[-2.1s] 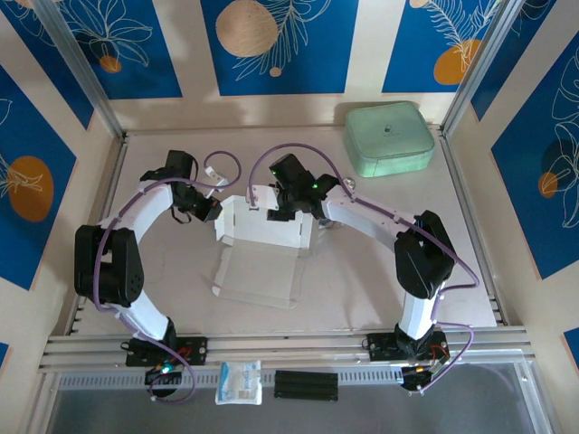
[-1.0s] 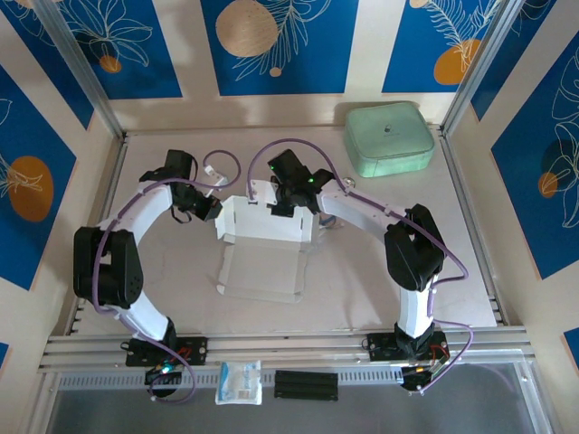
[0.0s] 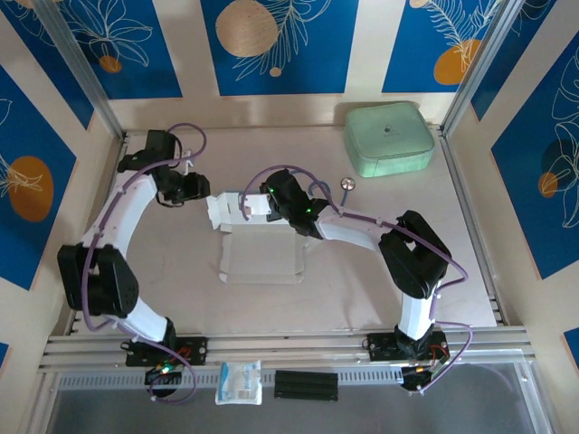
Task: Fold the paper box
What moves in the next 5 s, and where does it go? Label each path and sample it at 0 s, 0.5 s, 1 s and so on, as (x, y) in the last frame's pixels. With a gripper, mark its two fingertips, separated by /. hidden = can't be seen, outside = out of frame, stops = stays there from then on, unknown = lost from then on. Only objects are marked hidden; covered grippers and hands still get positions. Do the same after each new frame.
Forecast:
robot's left gripper: (194, 196)/(207, 193) (187, 191)/(205, 188) (193, 194)/(212, 191) (194, 190)/(216, 187) (190, 190)/(211, 188) (199, 198)/(212, 195) (214, 201)/(223, 196) (222, 205)/(228, 201) (219, 205)/(226, 204) (214, 205)/(222, 205) (194, 184)/(206, 190)

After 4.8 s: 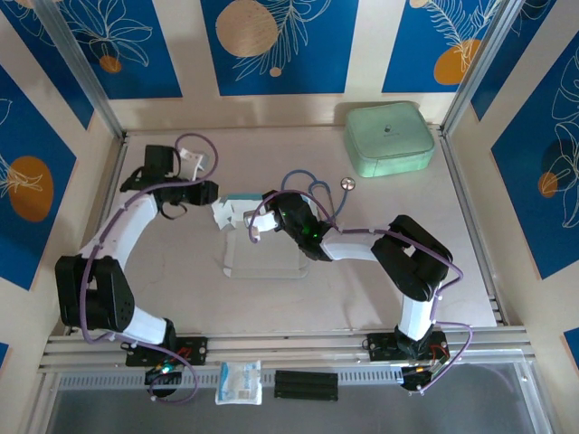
robot's left gripper: (209, 191)/(218, 193) (185, 200)/(195, 211) (205, 201)/(211, 211) (217, 207)/(221, 215) (227, 208)/(230, 215) (231, 210)/(235, 216) (233, 207)/(238, 214) (236, 203)/(240, 208) (239, 204)/(240, 205) (242, 198)/(242, 198) (243, 191)/(247, 195)

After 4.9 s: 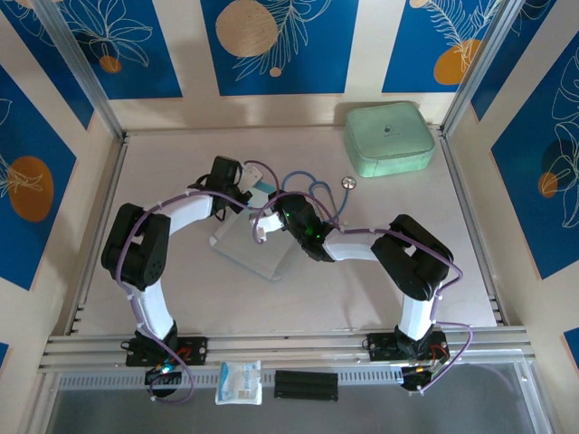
robot's left gripper: (244, 193)/(246, 195) (246, 192)/(246, 192) (243, 195)/(244, 196) (241, 197)/(242, 197) (231, 204)/(241, 212) (223, 205)/(241, 218) (204, 191)/(232, 195) (205, 206)/(229, 203) (206, 208)/(231, 205) (206, 214)/(233, 209) (202, 213)/(230, 209)
robot's right gripper: (274, 197)/(273, 196) (271, 215)/(271, 214) (271, 229)/(265, 209) (314, 199)/(334, 186) (310, 206)/(329, 208) (306, 206)/(328, 206) (286, 196)/(306, 186) (273, 201)/(284, 187) (276, 195)/(288, 177) (277, 198)/(287, 184) (283, 192)/(283, 192)

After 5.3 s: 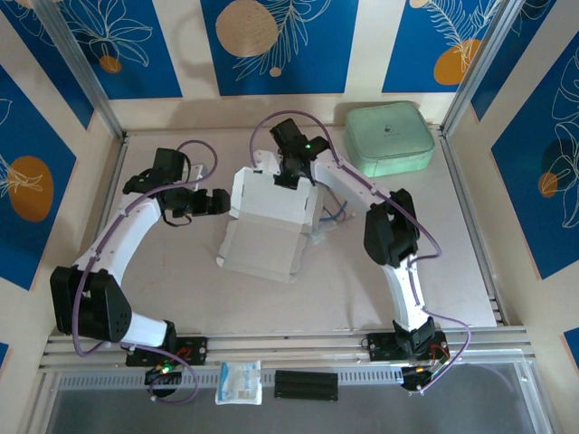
white and teal paper box: (270, 225) (276, 218) (279, 214) (276, 216) (277, 217) (279, 217) (279, 217) (283, 217) stops
robot's left gripper: (196, 209)/(225, 206) (201, 200)/(223, 195) (199, 190)/(216, 185) (193, 156)/(208, 162) (204, 174)/(211, 187) (224, 181)/(225, 195) (232, 189)/(232, 201) (236, 193)/(236, 202) (242, 193)/(245, 201) (246, 196)/(253, 206) (234, 182)/(249, 201)

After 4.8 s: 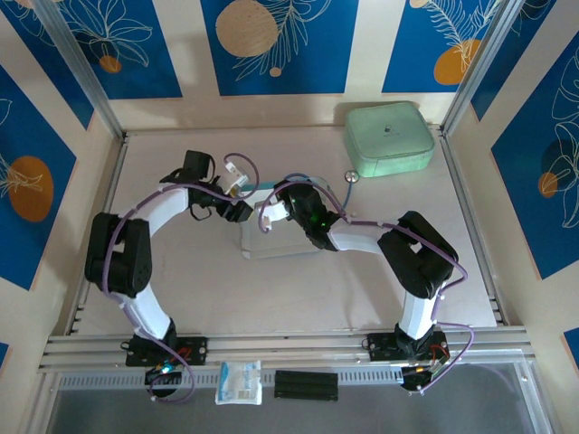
robot's left gripper: (237, 195)/(252, 211) (224, 189)/(234, 211) (234, 190)/(238, 204) (241, 198)/(245, 207) (245, 197)/(250, 204) (247, 196)/(253, 201) (247, 192)/(253, 195) (246, 199)/(250, 200) (236, 193)/(256, 201) (223, 179)/(236, 194) (239, 176)/(244, 191)

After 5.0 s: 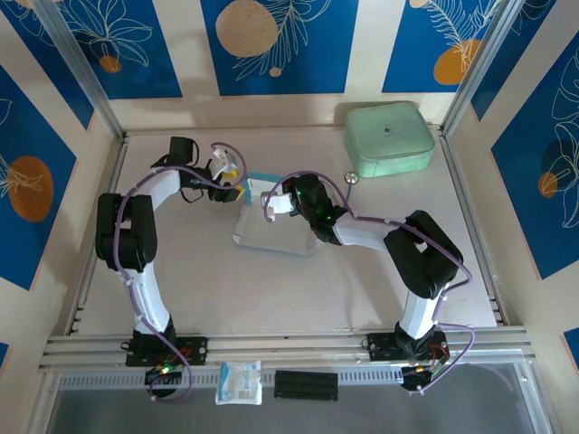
white and teal paper box: (280, 214) (282, 215) (283, 214) (283, 212) (280, 211) (279, 206) (277, 203) stops
blue stethoscope: (320, 196) (320, 196) (320, 196) (320, 196) (319, 198) (318, 203) (316, 209) stops
small clear plastic bag: hidden hidden hidden hidden (321, 234) (315, 239) (310, 242) stops
robot's left gripper: (239, 176)/(244, 191) (248, 183)/(251, 192) (251, 183)/(255, 192) (253, 181)/(258, 189) (256, 175)/(259, 180) (261, 169)/(261, 169) (266, 169)/(271, 178) (268, 169)/(271, 177) (269, 171)/(269, 171) (272, 166)/(275, 170) (279, 168)/(280, 169)
robot's right gripper: (287, 183)/(287, 182) (287, 183)/(287, 182) (288, 181)/(288, 181) (289, 179)/(289, 179) (289, 179)/(289, 179) (291, 179)/(291, 179) (291, 179)/(291, 179) (293, 179)/(293, 179) (295, 180)/(295, 180) (296, 181)/(296, 181) (298, 200)/(298, 200)

